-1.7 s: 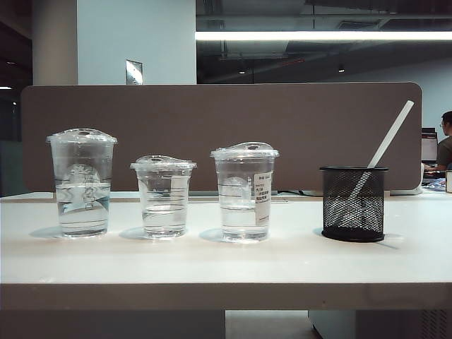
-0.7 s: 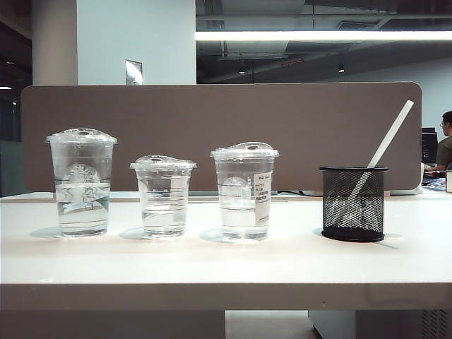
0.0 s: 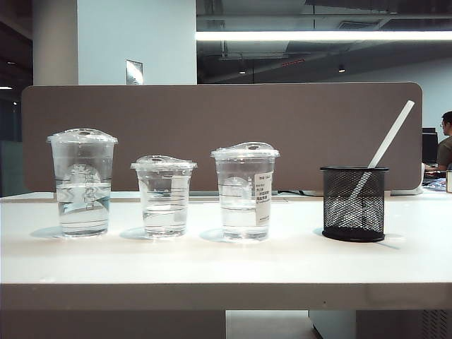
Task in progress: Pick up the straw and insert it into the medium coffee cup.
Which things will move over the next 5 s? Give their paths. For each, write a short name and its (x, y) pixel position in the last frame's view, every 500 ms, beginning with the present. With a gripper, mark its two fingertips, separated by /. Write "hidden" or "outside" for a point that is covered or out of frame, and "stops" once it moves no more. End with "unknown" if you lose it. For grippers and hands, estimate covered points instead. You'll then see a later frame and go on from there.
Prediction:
robot's right gripper: outside outside outside outside outside outside outside outside (411, 146)/(447, 148) (371, 149)/(408, 151) (371, 150)/(388, 151)

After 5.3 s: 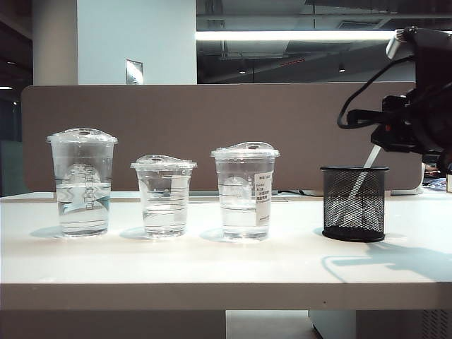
white straw: (369, 163) (357, 152) (312, 82) (270, 36) (267, 66) (265, 96) (258, 141) (256, 157) stops
black mesh pen holder: (354, 203) (347, 202) (344, 201) stops
robot's right gripper: (372, 144)/(379, 145) (359, 134)/(363, 134) (323, 19)/(327, 19) (268, 9)/(271, 11) (260, 35)/(264, 36) (267, 31)/(271, 32) (256, 84)/(260, 84) (246, 39)/(277, 45) outside outside outside

